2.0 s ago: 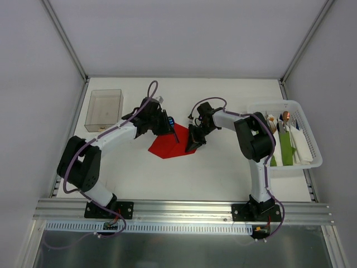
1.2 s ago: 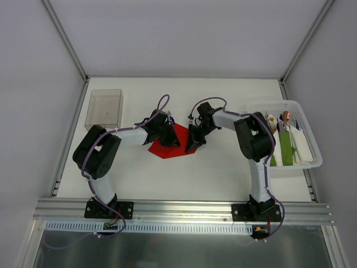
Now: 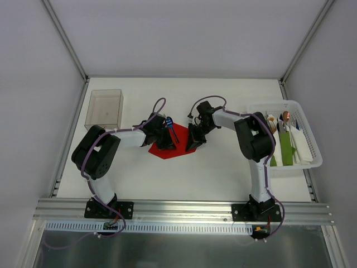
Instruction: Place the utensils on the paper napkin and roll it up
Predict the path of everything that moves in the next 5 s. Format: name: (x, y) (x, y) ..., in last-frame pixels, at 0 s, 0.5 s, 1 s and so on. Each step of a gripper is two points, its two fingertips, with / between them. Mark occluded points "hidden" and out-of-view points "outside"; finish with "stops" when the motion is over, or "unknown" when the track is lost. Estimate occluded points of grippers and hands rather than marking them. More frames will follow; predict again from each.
robot's right gripper: (186, 150)/(186, 150) (185, 147)/(185, 147) (184, 149)/(184, 149) (184, 149)/(184, 149) (183, 145)/(183, 145) (183, 146)/(183, 146) (191, 132)/(196, 133) (196, 137)/(203, 141) (188, 139)/(195, 143) (190, 132)/(197, 137) (190, 132)/(195, 136)

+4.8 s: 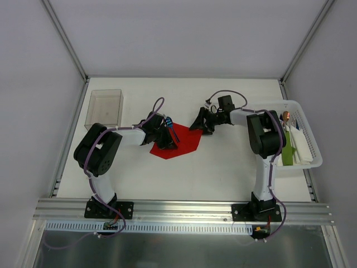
red paper napkin: (176, 141) (174, 141) (173, 141) (173, 141) (173, 141) (171, 142) (168, 142) stops
robot's left gripper: (177, 148)/(177, 148) (176, 147)/(177, 147) (176, 147)/(177, 147) (176, 147)/(177, 147) (176, 147)/(177, 147) (176, 147)/(177, 147) (176, 147)/(177, 147) (176, 148)/(176, 148) (164, 143)/(165, 143) (164, 127)/(166, 126) (173, 124)/(174, 123)
robot's right gripper: (189, 130)/(195, 134) (191, 139)/(194, 141) (186, 140)/(186, 140) (189, 140)/(190, 140) (188, 136)/(190, 137) (184, 139)/(184, 139) (176, 141)/(176, 141) (176, 145)/(176, 145) (173, 143)/(177, 147) stops

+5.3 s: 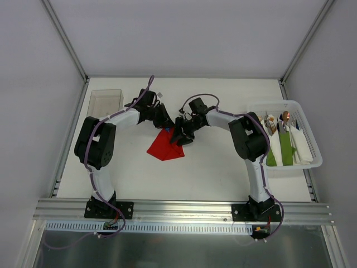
robot's left gripper: (175, 126)/(176, 126) (174, 133)/(174, 133) (170, 141)/(170, 141) (166, 138)/(167, 138) (166, 135)/(167, 135) (168, 137)/(169, 137) (167, 146)/(168, 146) (166, 148)/(167, 148) (166, 148)/(166, 147) (165, 145)/(166, 145) (170, 139)/(170, 139)
robot's right gripper: (170, 143)/(175, 146) (168, 144)/(174, 146) (167, 145)/(174, 147) (166, 146)/(172, 148) (164, 148)/(171, 150) (164, 150)/(171, 153) (164, 150)/(170, 152) (169, 139)/(170, 140) (172, 153)/(172, 153) (175, 159)/(175, 159) (174, 159)/(174, 159)

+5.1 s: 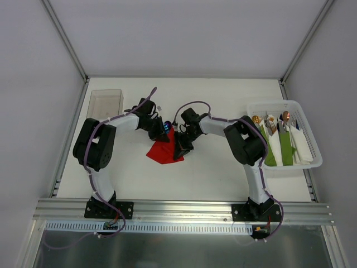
red paper napkin: (166, 148) (166, 148) (166, 148) (166, 148) (166, 148) (166, 148) (166, 148) (166, 148) (170, 146) (173, 144) (174, 143)
blue fork: (170, 136) (170, 136) (170, 136) (170, 136) (170, 136) (170, 136) (170, 136) hidden (178, 134) hidden hidden
robot's left gripper: (169, 141)/(170, 141) (169, 144)/(169, 144) (169, 144)/(169, 144) (169, 144)/(169, 144) (169, 144)/(169, 144) (169, 144)/(169, 144) (168, 144)/(168, 144) (173, 145)/(173, 145) (177, 157)/(177, 157) (173, 156)/(173, 155) (174, 148)/(175, 147)
robot's right gripper: (174, 159)/(174, 159) (170, 150)/(172, 150) (173, 132)/(173, 132) (171, 139)/(171, 139) (170, 140)/(170, 140) (169, 140)/(169, 140) (168, 140)/(168, 140) (168, 139)/(168, 139) (175, 137)/(175, 137) (180, 137)/(180, 137) (181, 137)/(181, 137)

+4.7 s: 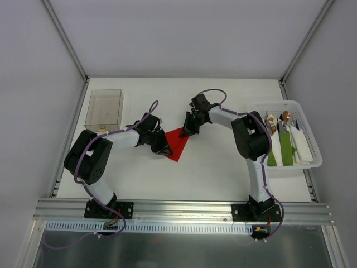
robot's left gripper: (172, 153)/(173, 153) (174, 148)/(175, 148) (171, 152)/(171, 152) (169, 152)/(170, 152) (169, 152)/(169, 152) (168, 152)/(169, 152) (166, 150)/(169, 149) (156, 126)/(162, 123) (157, 133)/(163, 130) (163, 134)/(164, 133) (166, 130)/(166, 130)

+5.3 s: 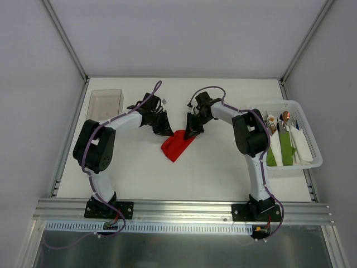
red paper napkin: (178, 145) (180, 146) (181, 146) (181, 146) (181, 146) (181, 146) (184, 149) (187, 152) (190, 152) stops
robot's left gripper: (173, 135)/(174, 135) (178, 148)/(178, 148) (179, 149)/(180, 148) (179, 149)/(180, 148) (179, 148)/(180, 148) (180, 144)/(181, 144) (188, 147)/(188, 147) (194, 158)/(195, 157) (195, 160)/(195, 159) stops
robot's right gripper: (185, 139)/(185, 139) (185, 139)/(185, 139) (188, 137)/(188, 137) (189, 137)/(189, 137) (189, 139)/(189, 139) (189, 140)/(189, 140) (189, 141)/(189, 141) (190, 142)/(190, 142) (193, 142)/(194, 142) (200, 126)/(200, 127) (196, 147)/(196, 147)

